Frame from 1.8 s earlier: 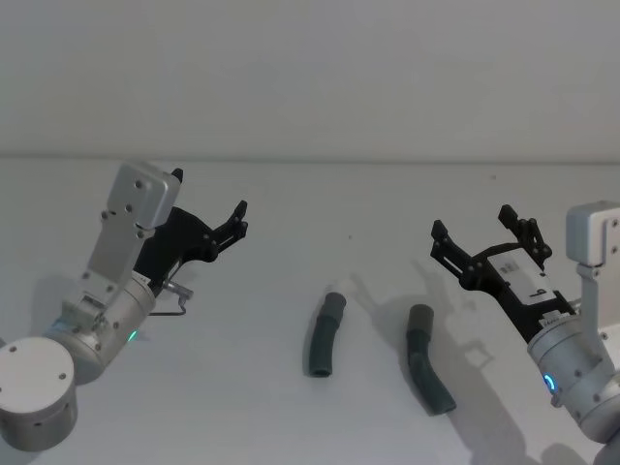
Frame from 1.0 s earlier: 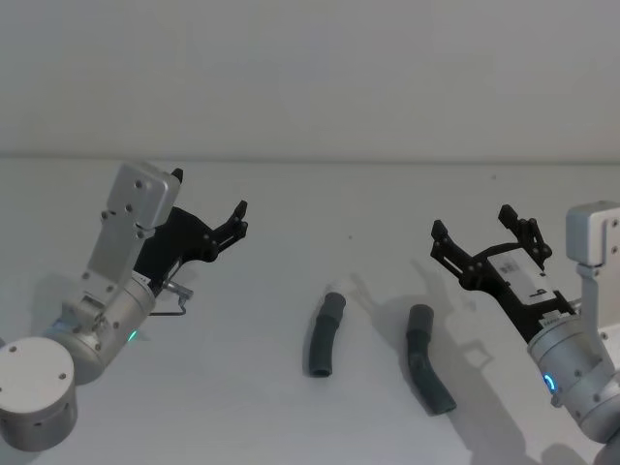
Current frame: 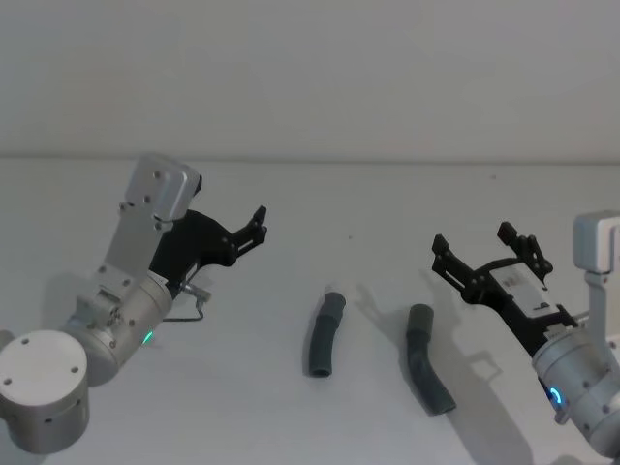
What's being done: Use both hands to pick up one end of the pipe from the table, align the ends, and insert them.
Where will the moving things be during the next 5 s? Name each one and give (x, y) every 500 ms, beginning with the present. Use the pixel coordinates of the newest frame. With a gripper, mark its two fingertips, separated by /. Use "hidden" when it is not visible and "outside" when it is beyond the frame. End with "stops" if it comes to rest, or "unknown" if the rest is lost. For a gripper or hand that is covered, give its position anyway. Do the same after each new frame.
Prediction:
gray hose with white connector: (326, 330) (326, 330) (326, 330) (326, 330) (327, 329) (327, 326) (320, 325) (313, 325) (310, 328) stops
bent gray hose with socket: (423, 361) (423, 361) (423, 361) (423, 361) (423, 361) (423, 361) (421, 363) (419, 365) stops
robot's left gripper: (201, 178)/(262, 210) (226, 215)/(285, 249) (254, 262)/(312, 291) (275, 291)/(330, 324) (280, 294)/(331, 333) (299, 294)/(350, 334) (285, 298)/(337, 334) (269, 311)/(321, 345) (266, 320)/(317, 355) (261, 327)/(312, 362) (259, 333)/(312, 363)
robot's right gripper: (438, 241)/(501, 227) (434, 271)/(497, 260) (424, 304)/(487, 293) (426, 341)/(488, 330) (431, 355)/(493, 344) (433, 362)/(495, 350) (432, 365)/(494, 352) (429, 367)/(491, 352) (428, 353)/(489, 338) (413, 365)/(473, 346) (397, 381)/(454, 360)

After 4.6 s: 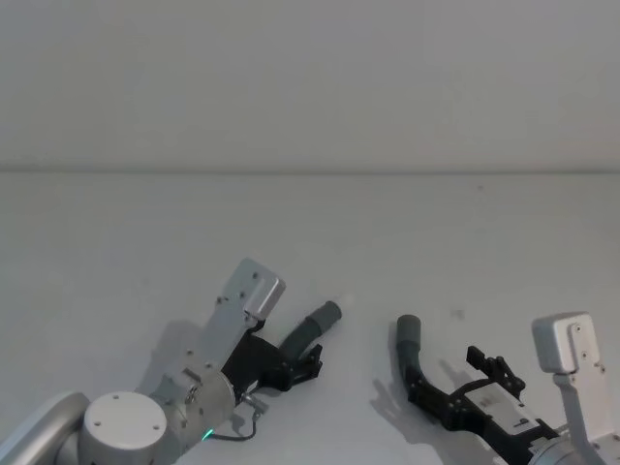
gray hose with white connector: (307, 332) (311, 330) (315, 327) stops
bent gray hose with socket: (414, 372) (417, 368) (421, 364) stops
robot's left gripper: (260, 329)/(311, 363) (261, 332)/(314, 360) (266, 321)/(320, 347) (279, 315)/(330, 351) (294, 309)/(339, 355) (299, 308)/(343, 357) (300, 308)/(344, 358) (292, 308)/(338, 355) (286, 307)/(333, 350) (286, 306)/(333, 351) (278, 301)/(323, 347)
robot's right gripper: (409, 369)/(468, 350) (396, 383)/(452, 361) (391, 385)/(447, 363) (390, 385)/(446, 364) (393, 383)/(446, 363) (406, 377)/(435, 366) (413, 375)/(430, 369) stops

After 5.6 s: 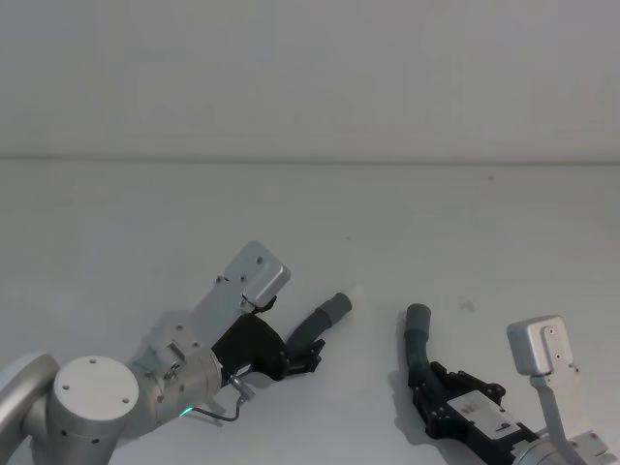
gray hose with white connector: (316, 325) (315, 325) (313, 324) (310, 319) (312, 311) (313, 303) (319, 277) (329, 257) (331, 256) (331, 259) (330, 263)
bent gray hose with socket: (422, 360) (422, 360) (422, 360) (422, 360) (424, 354) (425, 346) (435, 332) (436, 343) (440, 347) (446, 347) (451, 348)
robot's left gripper: (274, 300)/(319, 345) (271, 306)/(317, 349) (274, 311)/(314, 347) (283, 320)/(303, 338) (285, 323)/(300, 336) (287, 311)/(302, 326) (290, 279)/(303, 296) (295, 252)/(305, 273) (301, 238)/(305, 263) (301, 238)/(300, 262) (298, 240)/(295, 264)
robot's right gripper: (413, 375)/(430, 369) (413, 375)/(430, 369) (413, 375)/(430, 369) (413, 375)/(430, 369) (413, 375)/(430, 369) (414, 362)/(431, 355) (428, 347)/(445, 336) (436, 367)/(450, 351) (441, 400)/(451, 379) (441, 368)/(451, 347) (465, 378)/(472, 356)

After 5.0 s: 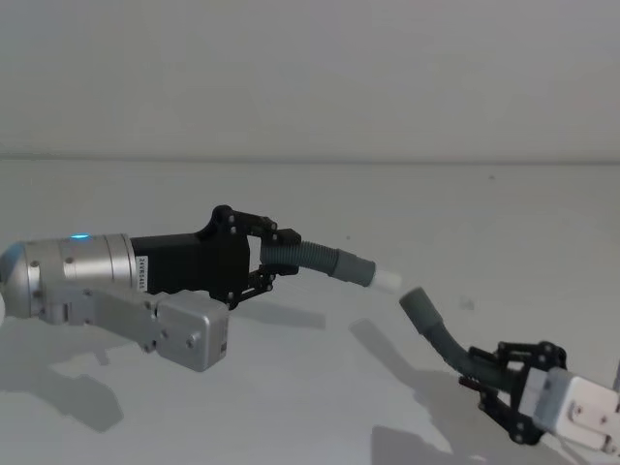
bent gray hose with socket: (451, 348) (481, 372) (481, 355) (474, 339) (467, 333) (464, 332) (462, 333) (459, 332) (456, 330) (452, 326) (449, 324)
robot's right gripper: (465, 378)/(472, 356) (503, 410)/(507, 386) (502, 384)/(506, 360) (492, 370)/(495, 346) (485, 362)/(488, 338) (484, 360)/(486, 337) (482, 360)/(484, 337) (479, 360)/(480, 337) (474, 356)/(475, 332) (470, 351)/(471, 328) (468, 349)/(469, 326)

